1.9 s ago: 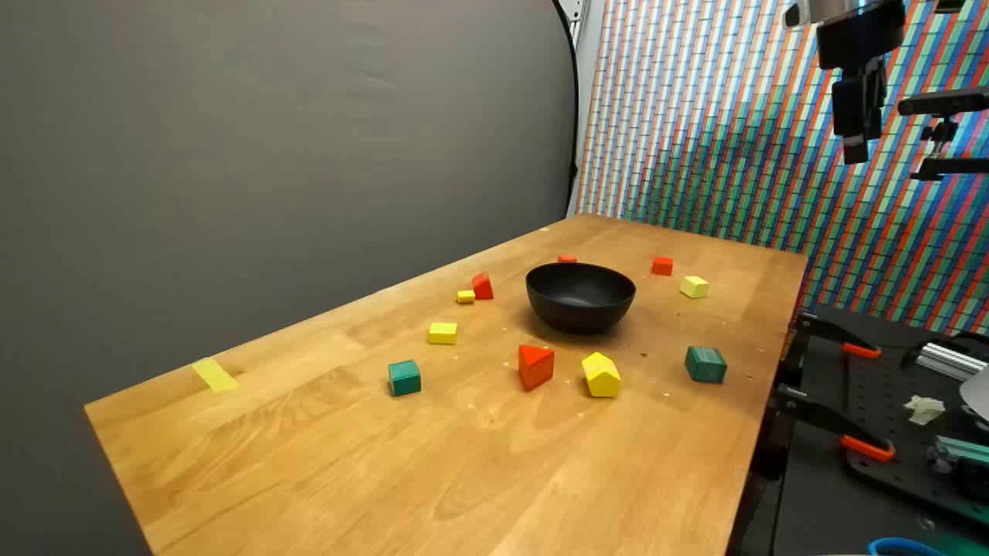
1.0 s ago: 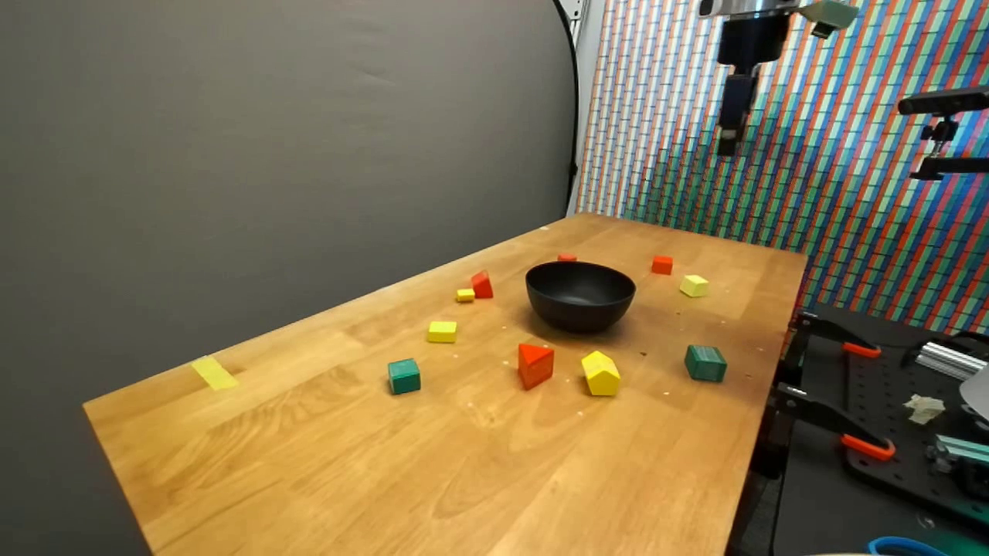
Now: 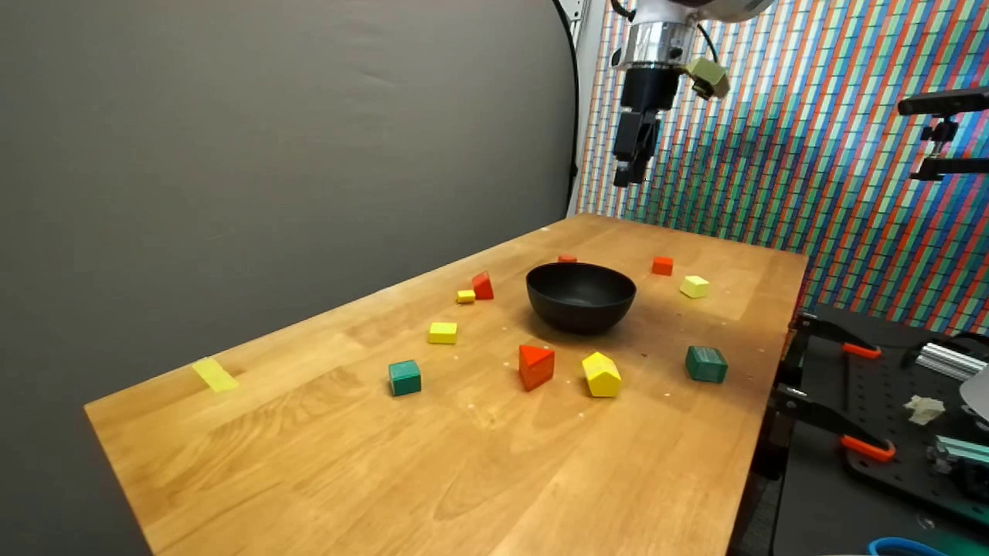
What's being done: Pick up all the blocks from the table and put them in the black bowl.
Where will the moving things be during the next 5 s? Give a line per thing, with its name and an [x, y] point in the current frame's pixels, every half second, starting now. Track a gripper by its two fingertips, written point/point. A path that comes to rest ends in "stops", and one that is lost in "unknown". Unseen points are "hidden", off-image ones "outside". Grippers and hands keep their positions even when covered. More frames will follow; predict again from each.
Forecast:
red rounded block: [567, 263] [567, 263] [567, 263] [567, 263] [569, 263] [569, 263] [569, 263] [568, 260] [562, 244] [600, 223] [595, 272]
gripper: [636, 183]/[623, 187] [582, 219]/[568, 229] [574, 253]/[562, 266] [563, 263]/[555, 272] [566, 242]/[565, 243] [582, 246]/[573, 254] [584, 253]/[571, 265] [581, 264]/[575, 269] [576, 247]/[570, 252] [626, 214]/[623, 215] [614, 249]/[613, 250]

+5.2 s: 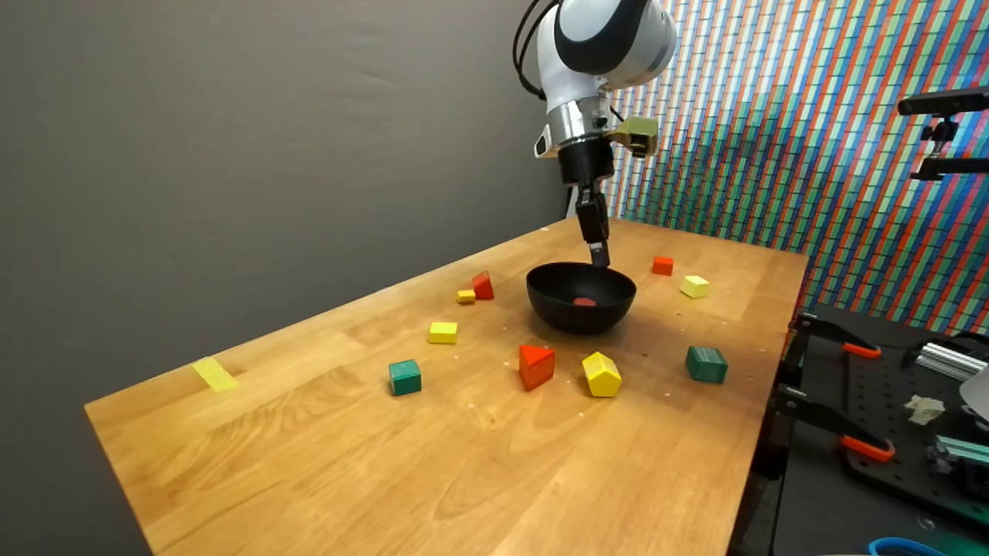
gripper: [605, 266]/[603, 268] [561, 212]/[555, 220] [560, 203]/[550, 214] [528, 210]/[521, 238] [495, 241]/[489, 272] [496, 270]/[488, 294] [497, 262]/[486, 285] [491, 256]/[477, 273] [497, 264]/[488, 277] [494, 277]/[491, 296] [478, 275]/[476, 290]

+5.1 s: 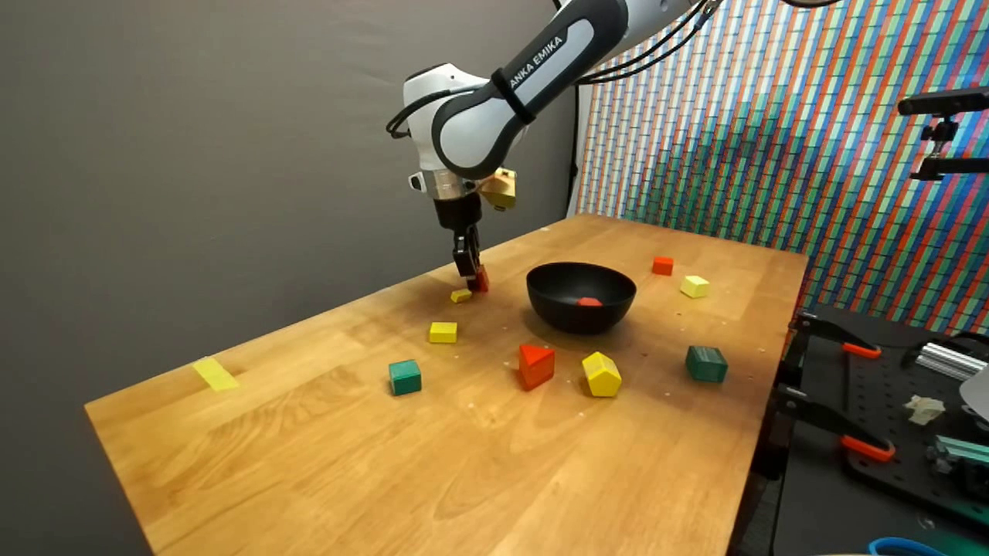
red wedge block: [479, 280] [488, 251] [536, 219] [573, 270] [561, 292] stops
gripper: [478, 275]/[476, 288] [488, 247]/[485, 257] [538, 220]/[532, 227] [576, 270]/[567, 277] [559, 242]/[543, 256] [520, 236]/[505, 254] [478, 264]/[455, 282] [469, 286]/[448, 301] [462, 289]/[448, 299] [470, 288]/[449, 300] [462, 296]/[457, 299]

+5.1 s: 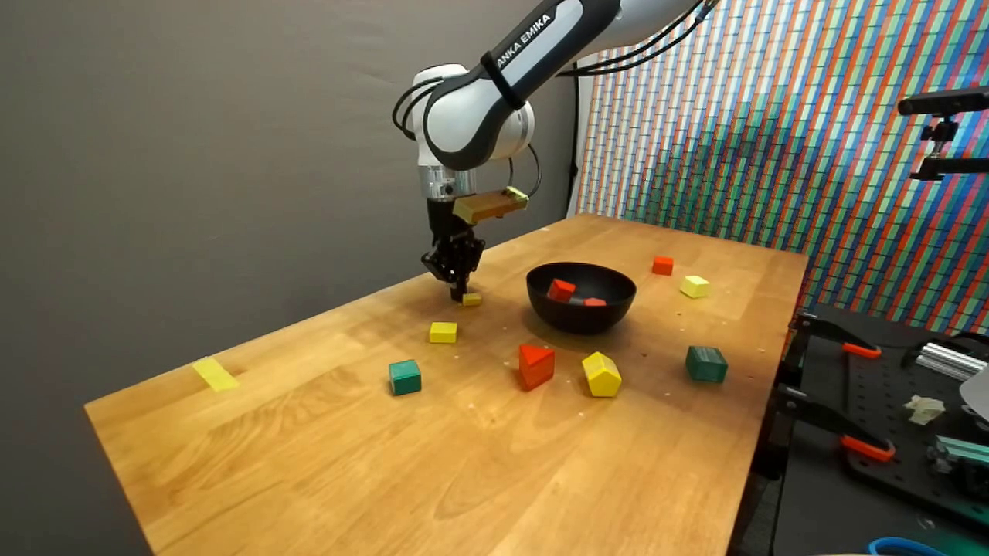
small yellow cylinder: [471, 300] [471, 300] [471, 300] hidden [472, 297] [476, 288] [497, 262] [571, 236] hidden hidden hidden
gripper: [463, 297]/[459, 300] [475, 275]/[459, 283] [502, 292]/[472, 309] [497, 303]/[478, 316] [489, 297]/[469, 312] [479, 300]/[470, 309] [501, 259]/[493, 267] [577, 238]/[568, 244] [584, 255]/[566, 263] [545, 192]/[523, 200] [506, 238]/[502, 264]

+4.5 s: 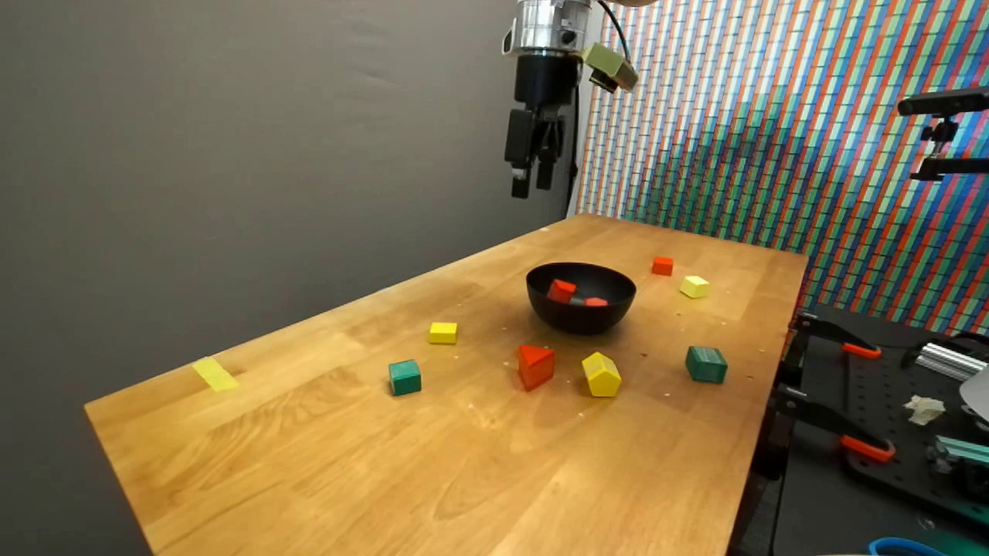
yellow rectangular block: [442, 332] [442, 332] [442, 332] [442, 332] [446, 317] [484, 263] [561, 244] hidden hidden hidden hidden
gripper: [542, 190]/[521, 199] [503, 243]/[500, 270] [466, 287]/[464, 319] [448, 312]/[445, 341] [443, 320]/[441, 331] [485, 254]/[480, 262] [571, 246]/[564, 252] [582, 227]/[566, 239] [521, 189]/[507, 203] [513, 202]/[498, 215] [472, 316]/[458, 346]

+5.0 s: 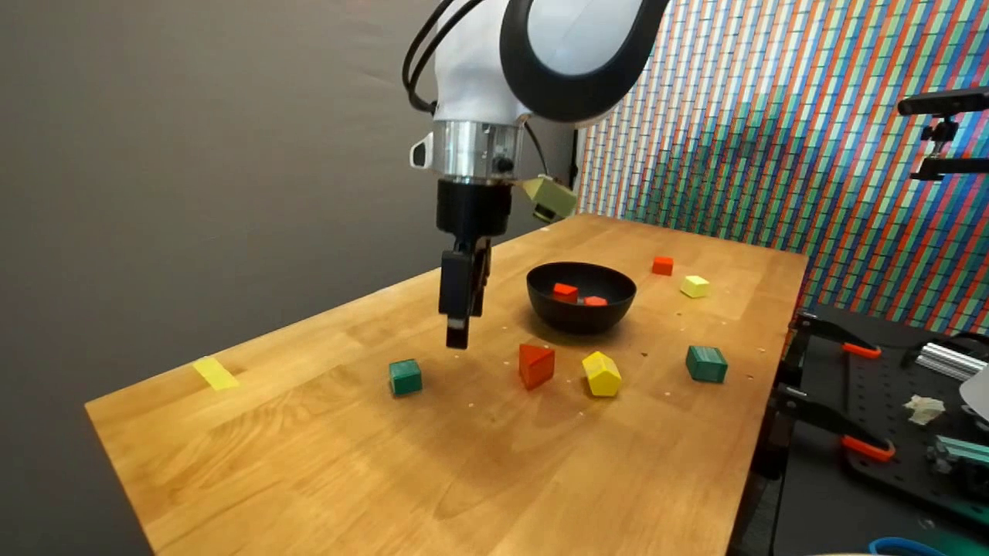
teal green cube: [403, 377] hidden [403, 380] [427, 319] [521, 261] [604, 291] [584, 295] stops
red triangular prism: [535, 366] [535, 366] [535, 366] [535, 366] [535, 366] [535, 366] [535, 366] [535, 366] [535, 366] [535, 351] [535, 326]
gripper: [472, 316]/[458, 346] [423, 362]/[411, 403] [395, 377]/[389, 399] [415, 326]/[408, 344] [515, 261]/[503, 272] [612, 258]/[591, 271] [600, 247]/[564, 263] [561, 292]/[528, 312] [570, 324]/[539, 353] [542, 355]/[516, 384] [537, 358]/[522, 376]

